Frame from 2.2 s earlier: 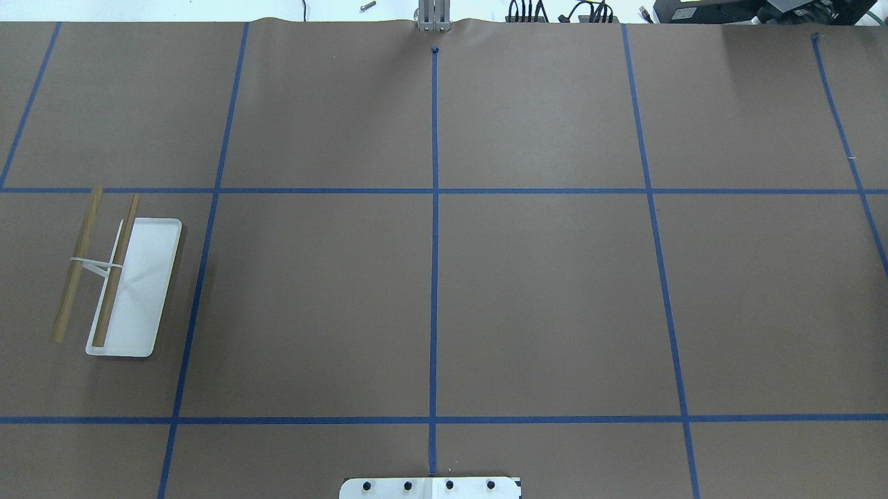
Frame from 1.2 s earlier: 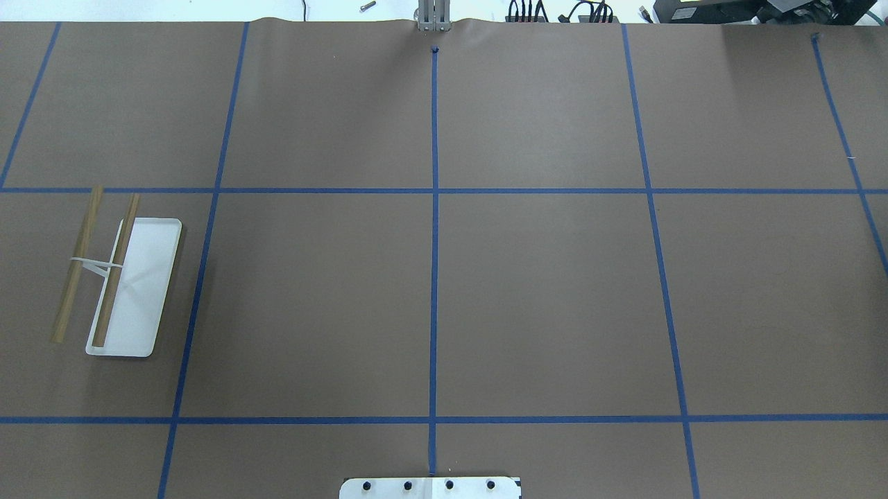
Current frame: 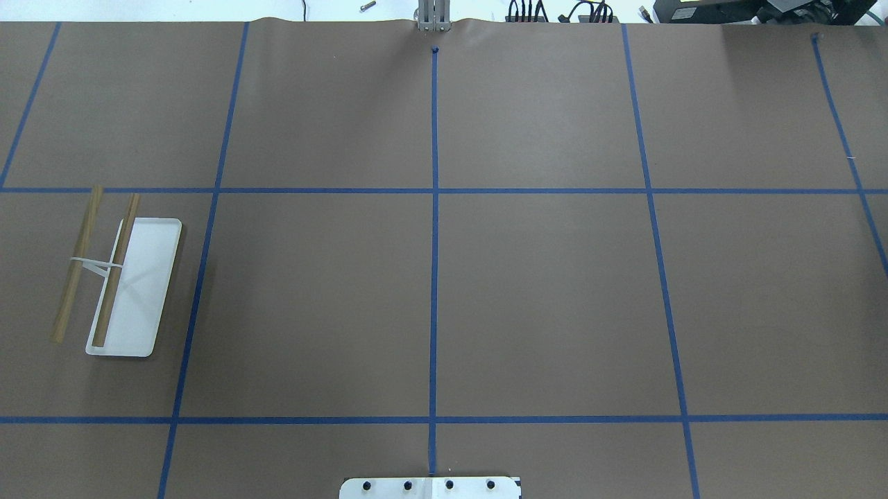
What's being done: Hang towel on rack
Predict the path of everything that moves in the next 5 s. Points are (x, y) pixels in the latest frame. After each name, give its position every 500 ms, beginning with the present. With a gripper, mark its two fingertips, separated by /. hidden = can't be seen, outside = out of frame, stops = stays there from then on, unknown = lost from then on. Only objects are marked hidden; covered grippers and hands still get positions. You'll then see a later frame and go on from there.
blue and grey towel: hidden hidden (880, 146) (877, 132) (775, 103) (629, 154) (575, 172) (544, 179) (523, 185) (520, 188) (512, 193)
robot's left gripper: outside outside outside outside/(21, 91) (105, 101)/(158, 87) (217, 117)/(269, 99) (317, 134)/(366, 106) (398, 163)/(447, 128) (434, 158)/(485, 118) (443, 147)/(493, 105) (452, 144)/(496, 103)
robot's right gripper: outside outside outside outside (820, 55)/(822, 54) (654, 112)/(656, 110) (565, 151)/(567, 150) (541, 148)/(543, 147) (539, 147)/(541, 146) (537, 153)/(540, 151) (528, 156)/(530, 154)

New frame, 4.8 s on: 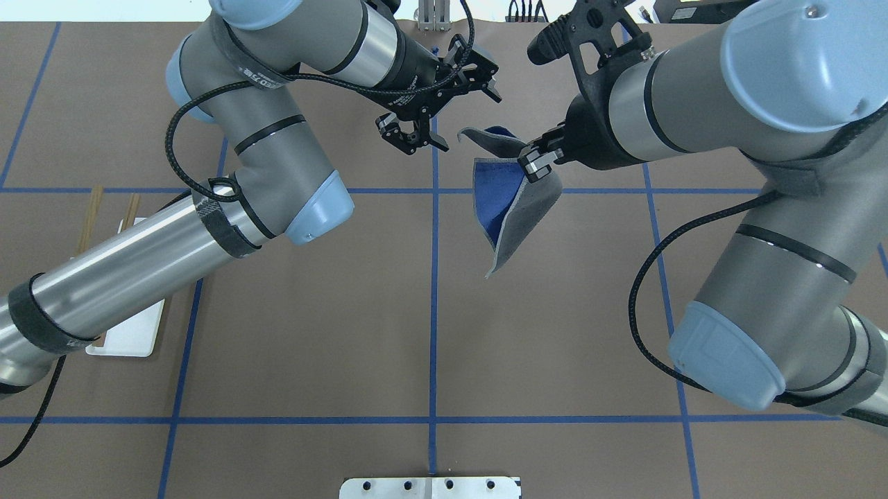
blue and grey towel: (512, 194) (512, 192) (512, 189) (472, 186) (436, 150) (350, 117) (251, 131) (191, 199) (132, 266) (99, 275) (96, 268)
robot's left gripper: (447, 144)/(495, 101) (463, 144)/(495, 114) (480, 134)/(483, 131) (480, 131)/(480, 131) (453, 94)/(454, 93) (333, 49)/(334, 48) (225, 63)/(226, 62) (153, 150)/(154, 149) (80, 210)/(81, 209) (7, 229)/(8, 228) outside
robot's right gripper: (530, 157)/(532, 155) (528, 154)/(530, 153) (528, 153)/(530, 152) (521, 158)/(541, 148) (540, 168)/(597, 143) (679, 151)/(739, 120) (817, 125)/(879, 92) (884, 136)/outside outside outside outside

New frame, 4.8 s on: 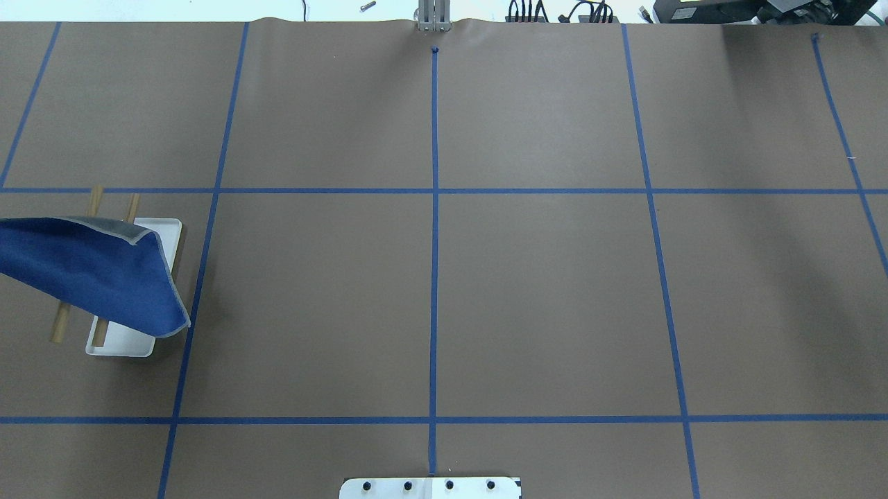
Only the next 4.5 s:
blue and grey towel: (97, 270) (95, 265) (102, 267) (110, 270) stops

